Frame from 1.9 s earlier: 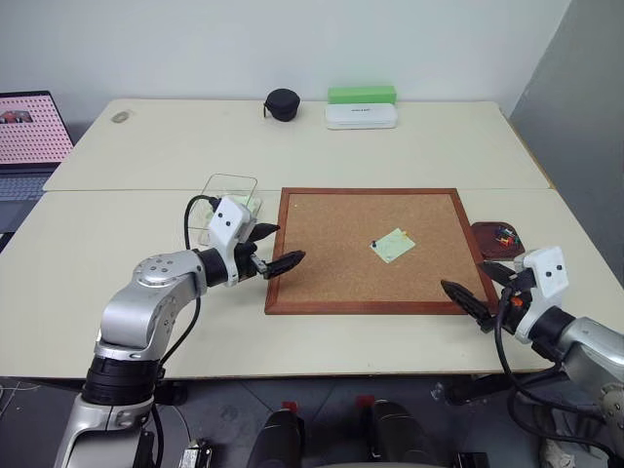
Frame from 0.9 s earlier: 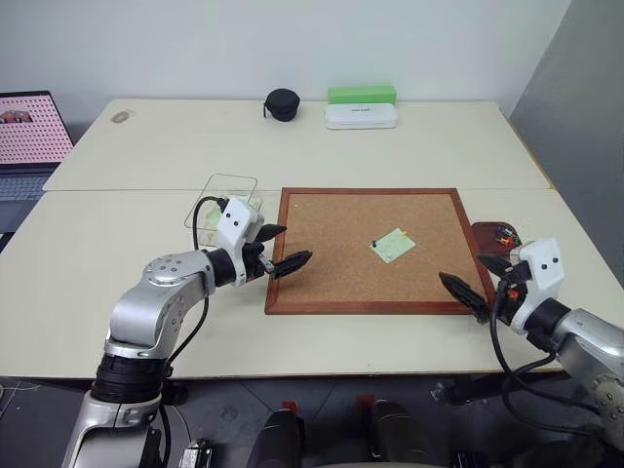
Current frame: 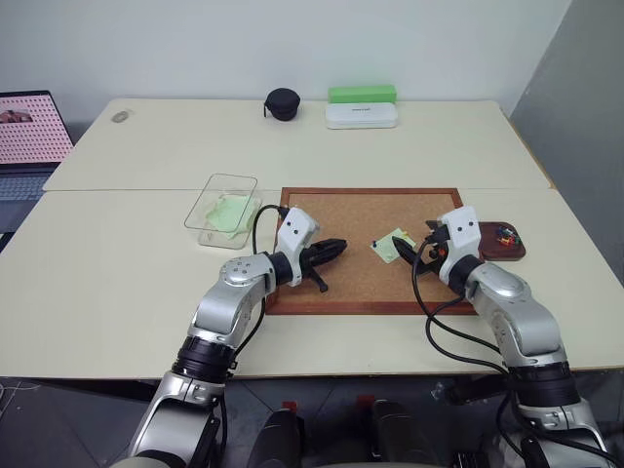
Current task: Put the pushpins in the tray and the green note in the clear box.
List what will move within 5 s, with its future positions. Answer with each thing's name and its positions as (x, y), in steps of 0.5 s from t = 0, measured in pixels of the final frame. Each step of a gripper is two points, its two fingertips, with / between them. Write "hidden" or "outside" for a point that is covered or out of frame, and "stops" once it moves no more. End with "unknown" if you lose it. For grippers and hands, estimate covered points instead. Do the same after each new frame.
yellow pushpin: (404, 233) (404, 233) (404, 233) hidden hidden hidden hidden hidden hidden (486, 228) (486, 228)
left gripper: (345, 242)/(347, 245) (352, 259)/(354, 262) stops
right gripper: (392, 237)/(426, 222) (384, 233)/(415, 220) (390, 234)/(409, 227) (393, 226)/(405, 221) (396, 217)/(400, 214) (419, 216)/(423, 213) (449, 222)/(453, 219) (479, 228)/(484, 225) (432, 234)/(455, 223) (386, 251)/(412, 236) (371, 258)/(392, 244)

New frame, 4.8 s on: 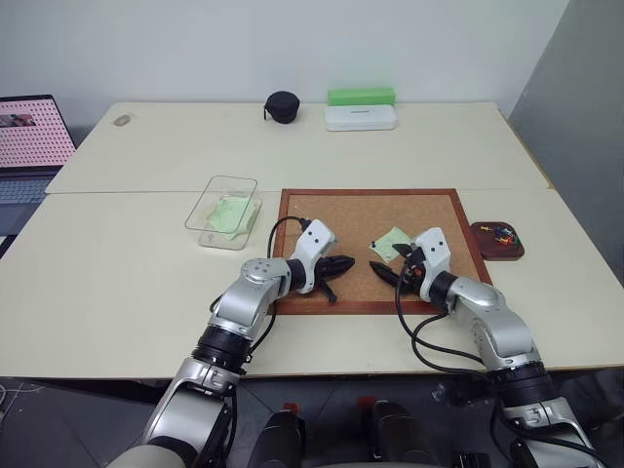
white pushpin: (386, 257) hidden hidden hidden hidden hidden hidden hidden (487, 233) stops
right gripper: (369, 262)/(392, 246) (375, 253)/(391, 241) (381, 243)/(390, 236) (402, 233)/(405, 230) (471, 228)/(475, 225) (485, 234)/(492, 229) (473, 235)/(497, 223) (430, 231)/(460, 218) (370, 246)/(399, 228) (362, 245)/(381, 233) (366, 241)/(372, 237)

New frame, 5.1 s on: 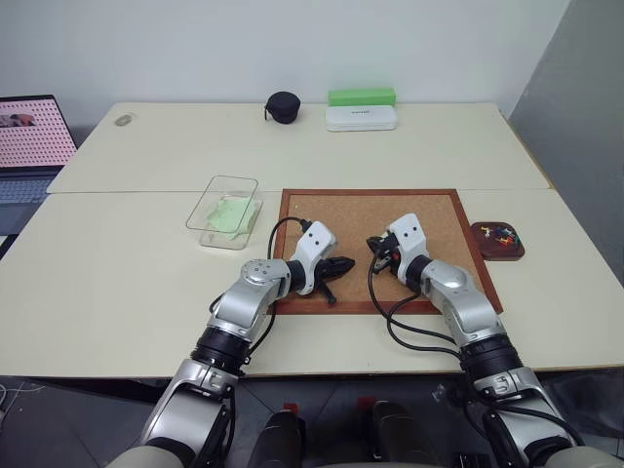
green paper note: (391, 245) hidden hidden (402, 211) (397, 230) (392, 248) (388, 256) (387, 257) (387, 259) (387, 257) (404, 252)
left gripper: (353, 260)/(355, 263) (354, 260)/(356, 263) (348, 232)/(357, 239) (344, 210)/(366, 228) (354, 215)/(375, 245) (365, 228)/(383, 260) (374, 241)/(394, 270) (380, 250)/(389, 261) (385, 258)/(390, 261) (385, 256)/(390, 259) (402, 252)/(407, 255)
right gripper: (367, 241)/(371, 238) (375, 222)/(379, 219) (386, 202)/(389, 199) (390, 188)/(392, 185) (380, 206)/(381, 203) (372, 225)/(373, 223) (368, 234)/(369, 231) (365, 235)/(366, 232) (368, 234)/(369, 231) (400, 215)/(401, 213) (460, 226)/(463, 223)

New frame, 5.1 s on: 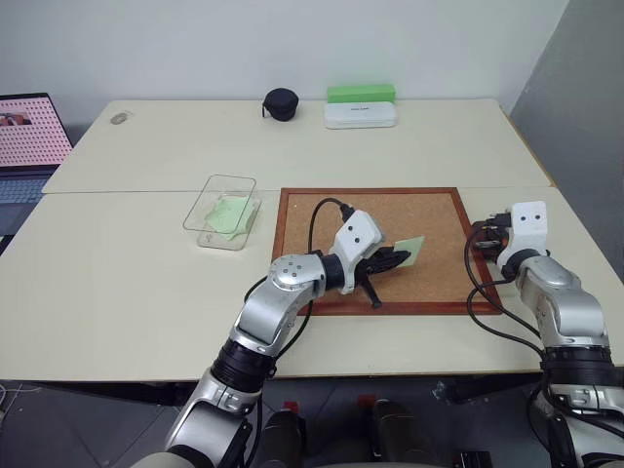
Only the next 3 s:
green paper note: (409, 251) (401, 247) (396, 247) (397, 247) (396, 247) (304, 186) hidden
left gripper: (407, 252)/(411, 254) (400, 247)/(404, 250) (396, 246)/(400, 249) (396, 246)/(400, 249) (396, 246)/(400, 249) (302, 190)/(306, 191) (223, 155)/(227, 155)
right gripper: (473, 230)/(476, 227) (483, 231)/(486, 228) (478, 233)/(493, 222) (475, 234)/(496, 221) (487, 231)/(513, 214) (408, 238)/(436, 211) (356, 238)/(386, 205)

